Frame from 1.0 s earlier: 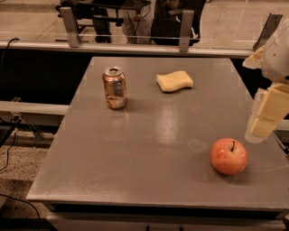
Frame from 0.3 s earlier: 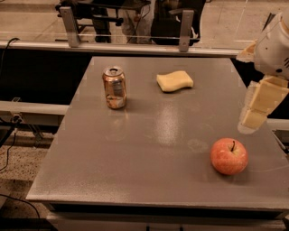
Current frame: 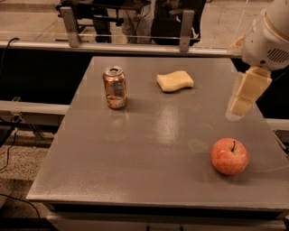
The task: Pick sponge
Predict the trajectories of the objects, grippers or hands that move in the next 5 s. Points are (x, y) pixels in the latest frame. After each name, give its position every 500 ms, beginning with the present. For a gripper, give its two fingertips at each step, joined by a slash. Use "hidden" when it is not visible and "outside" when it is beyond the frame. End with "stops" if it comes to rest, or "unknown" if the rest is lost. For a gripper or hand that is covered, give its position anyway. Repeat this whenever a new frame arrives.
yellow sponge: (175, 81) (175, 81) (175, 81) (175, 81) (175, 81) (175, 81) (175, 81) (175, 81) (175, 80) (176, 71) (176, 61)
robot gripper: (233, 118)/(228, 51) (214, 104)/(217, 45) (199, 95)/(206, 46) (189, 93)/(197, 50) (180, 94)/(190, 55) (177, 95)/(187, 59) (176, 97)/(185, 63) (176, 93)/(183, 68) (177, 89)/(181, 74) (178, 79)/(182, 65) (180, 69)/(183, 57)

